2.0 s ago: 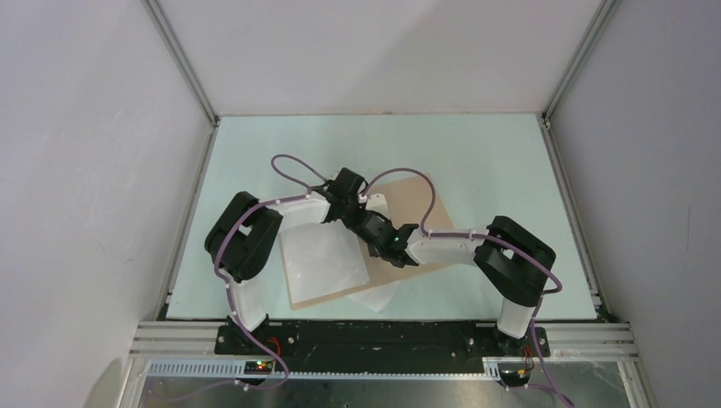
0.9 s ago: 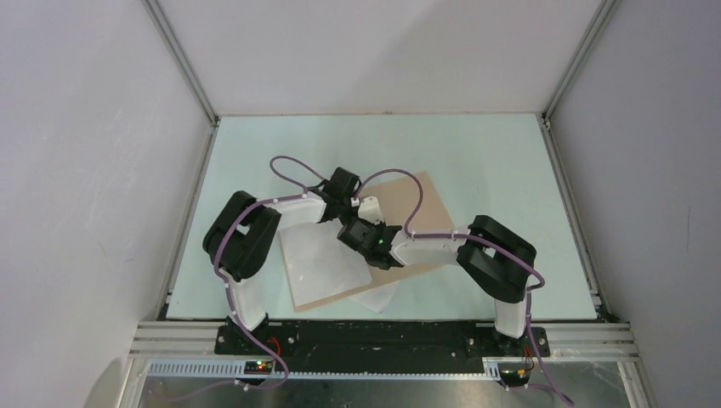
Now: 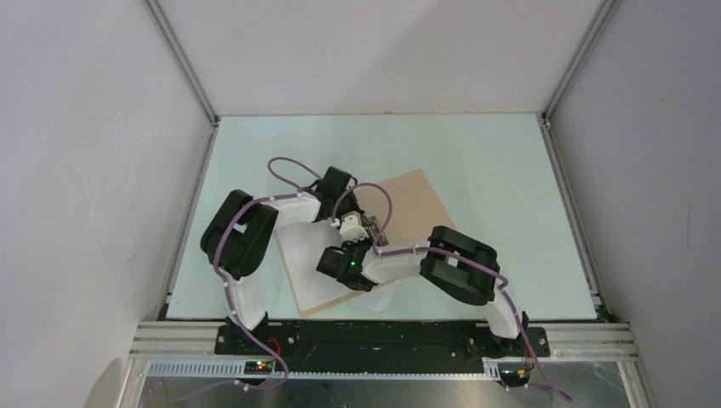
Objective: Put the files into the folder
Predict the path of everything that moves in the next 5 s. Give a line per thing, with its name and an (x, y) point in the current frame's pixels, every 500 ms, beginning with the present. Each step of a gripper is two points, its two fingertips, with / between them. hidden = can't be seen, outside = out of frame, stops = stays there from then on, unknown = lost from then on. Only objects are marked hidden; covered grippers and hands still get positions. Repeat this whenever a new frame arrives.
tan folder with metal clip: (364, 239) (365, 240) (364, 240) (367, 239) (367, 239) (368, 239) (370, 239) (370, 239) (370, 238) (361, 217) (347, 194)
robot's left gripper: (367, 224)/(367, 224) (366, 224)/(366, 224) (367, 225)/(367, 225) (373, 224)/(373, 224) (344, 211)/(371, 203) (325, 223)/(352, 217) (359, 227)/(377, 226) (371, 227)/(377, 226) (375, 229)/(376, 229) (369, 218)/(369, 218) (348, 183)/(348, 183)
robot's right gripper: (381, 244)/(381, 244) (393, 248)/(393, 248) (386, 242)/(390, 242) (372, 240)/(375, 240) (366, 225)/(369, 225) (374, 215)/(377, 216) (384, 192)/(389, 194) (402, 199)/(408, 201) (410, 206)/(416, 208) (411, 240)/(419, 241) (377, 271)/(395, 266)

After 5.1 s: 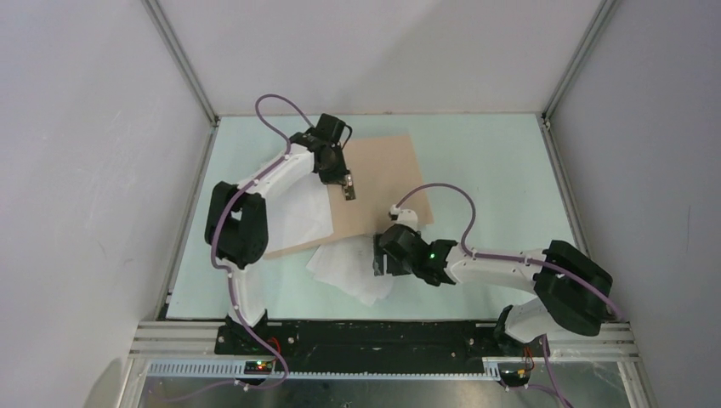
tan folder with metal clip: (340, 193) (338, 205) (351, 204) (351, 204) (354, 203) (357, 201) (359, 201) stops
stack of white printed sheets: (363, 252) (363, 252) (363, 252) (363, 252) (372, 249) (384, 244) (388, 252) (393, 249) (395, 265) (414, 225) (456, 193)
robot's left gripper: (343, 182)/(343, 182) (342, 198)/(343, 197) (313, 230)/(334, 226) (305, 251)/(329, 245) (327, 253)/(347, 249) (348, 259)/(362, 256) (361, 267)/(361, 267) (365, 262)/(365, 262) (350, 272)/(367, 265) (348, 198)/(368, 193) (357, 178)/(374, 172)
robot's right gripper: (375, 264)/(400, 262) (389, 239)/(414, 246) (383, 257)/(409, 263) (387, 261)/(411, 268) (382, 262)/(405, 270) (389, 259)/(412, 268) (411, 263)/(432, 276) (402, 259)/(418, 276) (412, 274)/(412, 274) (427, 249)/(427, 249) (463, 193)/(463, 193)

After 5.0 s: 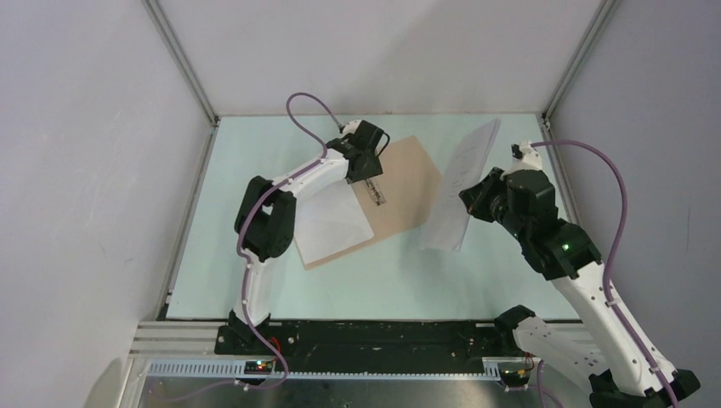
tan folder with metal clip: (364, 201) (364, 201) (364, 201) (363, 203) (358, 217) (347, 245) stops
stack of white printed sheets: (460, 189) (460, 192) (461, 192) (458, 192) (443, 194) (408, 199) (403, 244) (402, 246) (400, 241) (397, 237) (415, 213)
robot's left gripper: (358, 177)/(374, 172) (360, 175)/(370, 171) (354, 171)/(361, 167) (362, 171)/(364, 170) (361, 191)/(361, 191) (344, 218)/(359, 214) (340, 212)/(354, 207) (342, 237)/(346, 236) (349, 248)/(355, 247) (349, 257)/(354, 257) (354, 254)/(379, 250)
robot's right gripper: (463, 193)/(463, 193) (461, 194)/(461, 194) (462, 195)/(462, 195) (461, 195)/(461, 195) (442, 190)/(442, 190) (409, 187)/(409, 187) (432, 248)/(432, 248) (432, 247)/(432, 247) (425, 239)/(425, 239) (421, 238)/(421, 238) (431, 215)/(431, 215)

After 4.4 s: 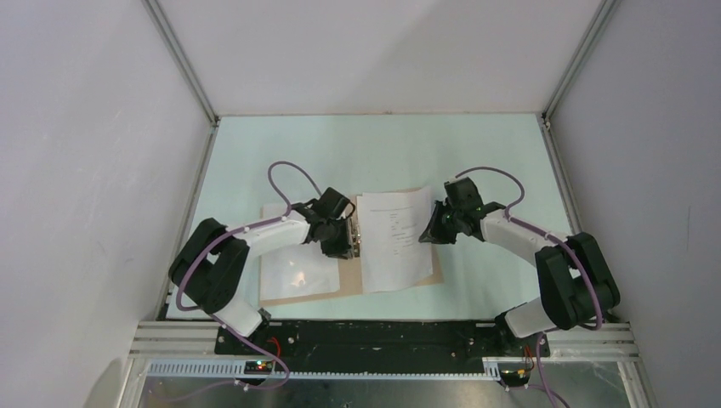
stack of white printed sheets: (395, 240) (413, 216) (424, 191) (405, 162) (389, 154) (381, 160) (381, 199) (383, 247) (383, 266) stops
robot's left gripper: (349, 256)/(352, 256) (353, 258)/(375, 255) (368, 209)/(379, 199) (371, 173)/(361, 160) (370, 171)/(355, 159) (368, 171)/(349, 159) (364, 190)/(359, 184) (375, 230)/(375, 230) (374, 255)/(374, 255) (374, 258)/(374, 258) (370, 260)/(377, 257)
robot's right gripper: (421, 239)/(421, 239) (431, 222)/(431, 222) (431, 168)/(431, 168) (416, 143)/(416, 143) (403, 139)/(403, 139) (413, 154)/(413, 154) (416, 197)/(416, 197) (402, 245)/(411, 245) (403, 255)/(411, 259) (404, 258)/(409, 260) (411, 259)/(411, 259)

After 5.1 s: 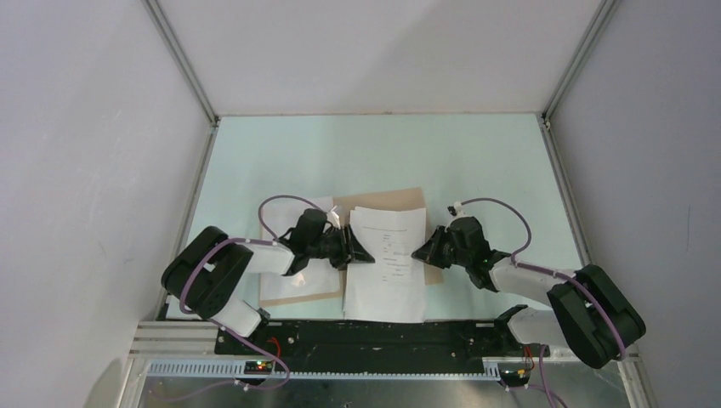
stack of white printed sheets: (386, 265) (390, 263) (393, 262) (395, 262) (395, 257) (394, 237) (393, 235) (393, 233) (394, 236) (396, 243) (397, 246)
robot's left gripper: (368, 264)/(374, 260) (363, 269)/(365, 268) (367, 272)/(367, 272) (367, 272)/(367, 272) (362, 271)/(369, 270) (340, 254)/(350, 252) (339, 233)/(340, 232) (343, 233)/(343, 233) stops
robot's right gripper: (413, 254)/(413, 254) (419, 254)/(419, 254) (415, 251)/(416, 252) (410, 254)/(420, 256) (418, 248)/(418, 248) (417, 231)/(417, 231) (410, 226)/(410, 226) (407, 228)/(407, 228) (411, 227)/(411, 227) (408, 235)/(409, 234) (406, 231)/(429, 229)

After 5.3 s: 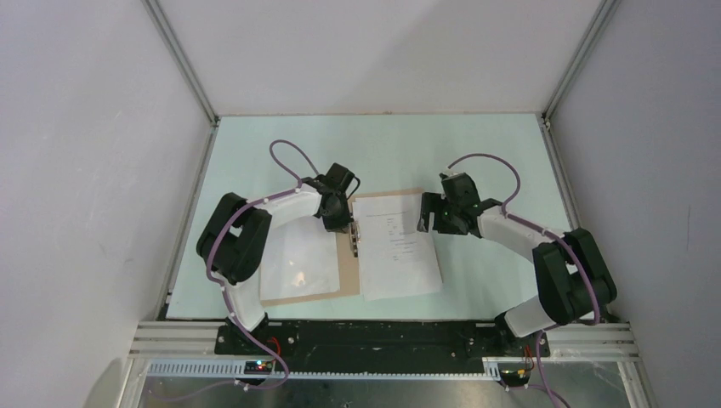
robot's right gripper: (419, 227)/(444, 229) (419, 274)/(446, 277) (415, 280)/(442, 284) (415, 281)/(443, 284) (411, 276)/(440, 277) (409, 277)/(438, 277) (409, 277)/(438, 277) (414, 235)/(440, 243) (415, 211)/(435, 218) (418, 206)/(434, 212) (415, 205)/(432, 209)

